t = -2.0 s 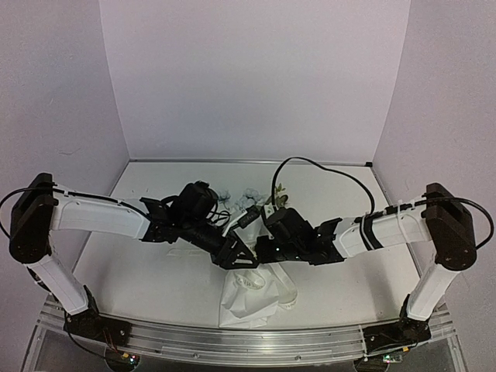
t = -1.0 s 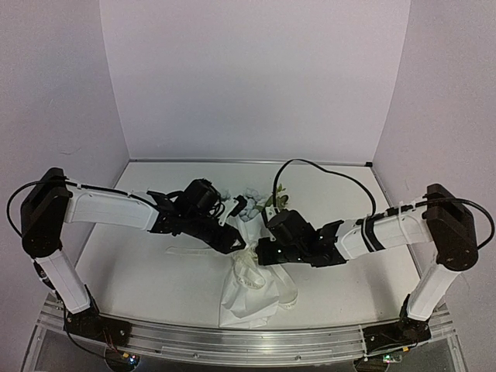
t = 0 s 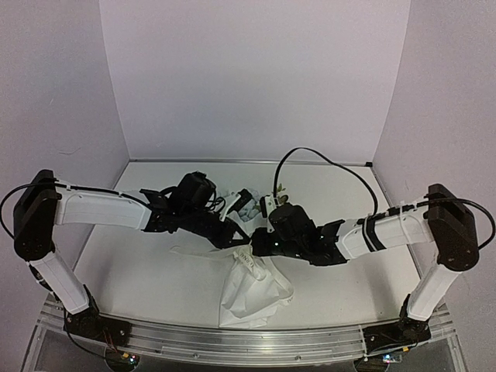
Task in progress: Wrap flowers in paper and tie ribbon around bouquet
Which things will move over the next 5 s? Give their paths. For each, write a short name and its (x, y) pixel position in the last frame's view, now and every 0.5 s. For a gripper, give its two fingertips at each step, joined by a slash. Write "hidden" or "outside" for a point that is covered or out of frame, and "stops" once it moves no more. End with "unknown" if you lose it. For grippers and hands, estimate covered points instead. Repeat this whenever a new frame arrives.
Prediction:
left gripper: (250, 239)/(248, 243) (250, 248)/(247, 252) (249, 242)/(247, 246) (245, 228)/(242, 232) (237, 227)/(235, 231) (240, 235)/(237, 239) (241, 236)/(238, 240) (240, 235)/(238, 239) stops
right gripper: (251, 242)/(252, 247) (250, 247)/(251, 253) (244, 241)/(246, 247) (242, 238)/(244, 243) (241, 238)/(243, 243) (241, 239)/(243, 244) (240, 241)/(242, 245) (239, 242)/(241, 246) (240, 238)/(243, 242) (253, 247)/(256, 251) (255, 253)/(257, 257)

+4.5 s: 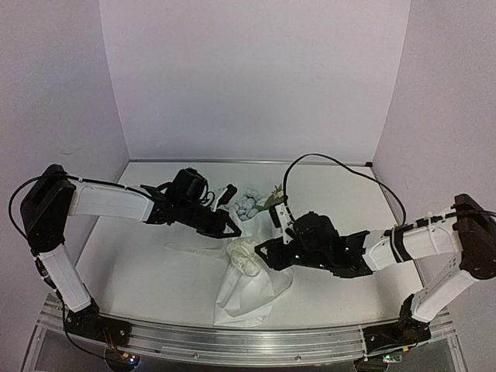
left gripper: (242, 232)/(239, 236) (242, 231)/(239, 235) (242, 231)/(239, 235) (242, 231)/(239, 235) (241, 230)/(238, 234) (239, 228)/(237, 232) (231, 234)/(229, 237) (219, 234)/(217, 238) (207, 234)/(206, 238) (199, 238)/(197, 242) (193, 239)/(191, 243)
right gripper: (254, 248)/(257, 252) (255, 254)/(258, 258) (256, 259)/(259, 264) (257, 265)/(260, 270) (259, 261)/(263, 267) (265, 259)/(268, 265) (277, 260)/(280, 266) (290, 265)/(293, 270) (298, 268)/(301, 273) (301, 268)/(305, 273) (304, 266)/(307, 271)

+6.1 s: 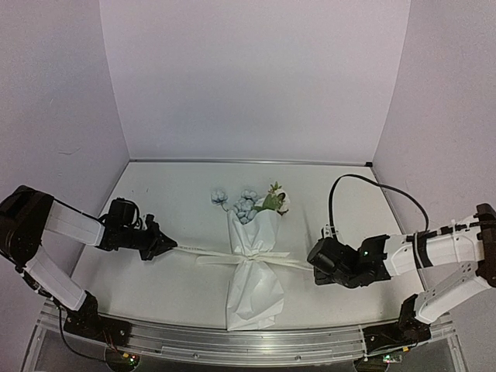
left gripper: (177, 243)/(176, 246) (180, 237)/(179, 240) (184, 228)/(176, 236) (187, 227)/(174, 237) (191, 231)/(177, 240) (197, 239)/(185, 246) (221, 259)/(218, 263) (231, 261)/(227, 268) (231, 256)/(224, 266) stops
right gripper: (314, 268)/(316, 272) (314, 279)/(317, 283) (311, 286)/(317, 293) (303, 279)/(313, 288) (293, 270)/(304, 277) (280, 268)/(292, 276) (279, 263)/(289, 270) (278, 263)/(288, 270) (277, 263)/(285, 268) (279, 261)/(283, 264) (281, 257)/(283, 261)

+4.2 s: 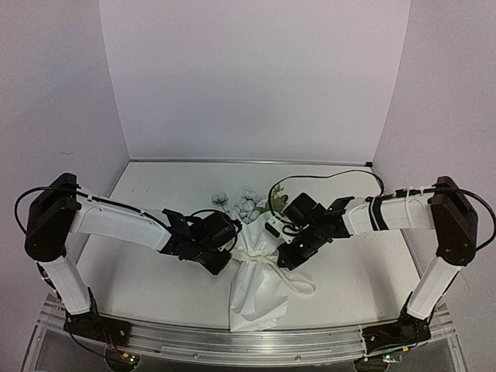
left gripper: (232, 255)/(225, 265) (230, 257)/(225, 264) (228, 258)/(224, 263) (226, 258)/(223, 263) (225, 258)/(222, 262) (221, 254)/(218, 259) (219, 252)/(216, 258) (215, 248)/(212, 254) (211, 244)/(208, 249) (209, 241)/(206, 245) (214, 243)/(210, 247)
right gripper: (277, 263)/(284, 267) (279, 259)/(282, 263) (282, 256)/(284, 260) (285, 253)/(287, 257) (285, 253)/(288, 257) (288, 254)/(290, 258) (293, 254)/(295, 258) stops

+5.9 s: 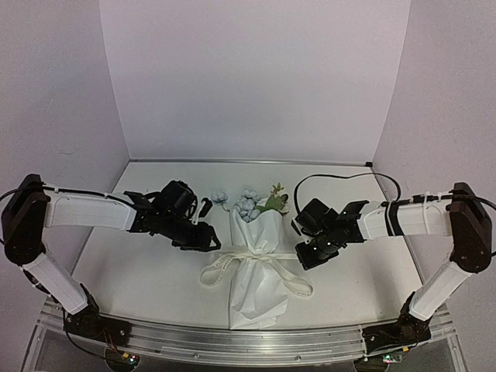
cream printed ribbon: (256, 266) (256, 266) (256, 266) (256, 265) (257, 262) (258, 259) (259, 257) stops
left gripper: (222, 246)/(218, 250) (225, 244)/(220, 251) (228, 243)/(222, 253) (229, 242)/(223, 254) (222, 241)/(218, 250) (216, 241)/(213, 246) (211, 241)/(210, 244) (210, 241)/(208, 244) (210, 237)/(206, 242) (216, 232)/(203, 242) (221, 251)/(208, 258)
right gripper: (297, 254)/(299, 258) (297, 254)/(299, 258) (297, 254)/(300, 258) (298, 253)/(300, 257) (301, 252)/(303, 256) (303, 252)/(305, 256) (307, 251)/(309, 254) (313, 248)/(315, 252) (315, 247)/(318, 252) (312, 256)/(318, 264) (309, 269)/(317, 276)

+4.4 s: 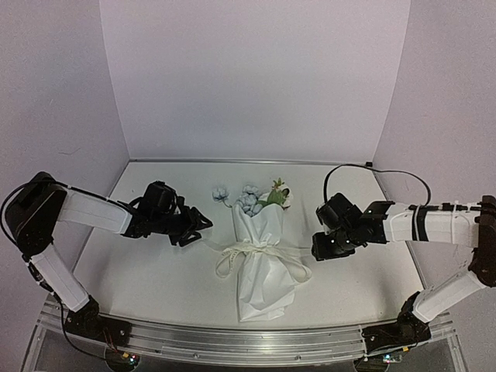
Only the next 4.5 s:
cream printed ribbon: (261, 257) (261, 256) (261, 255) (260, 254) (257, 252) (254, 251) (252, 251) (250, 253) (253, 255) (253, 256)
left gripper: (213, 225)/(201, 236) (220, 247)/(207, 254) (223, 262)/(213, 266) (219, 264)/(212, 268) (210, 257)/(205, 261) (200, 250)/(199, 254) (196, 248)/(194, 251) (191, 246)/(190, 250) (188, 201)/(176, 211) (182, 173)/(167, 188)
right gripper: (312, 250)/(318, 258) (309, 267)/(318, 274) (306, 274)/(313, 280) (305, 274)/(311, 279) (306, 268)/(310, 273) (307, 262)/(309, 266) (308, 264)/(310, 267) (309, 267)/(312, 270) (318, 247)/(325, 259) (340, 236)/(347, 254)

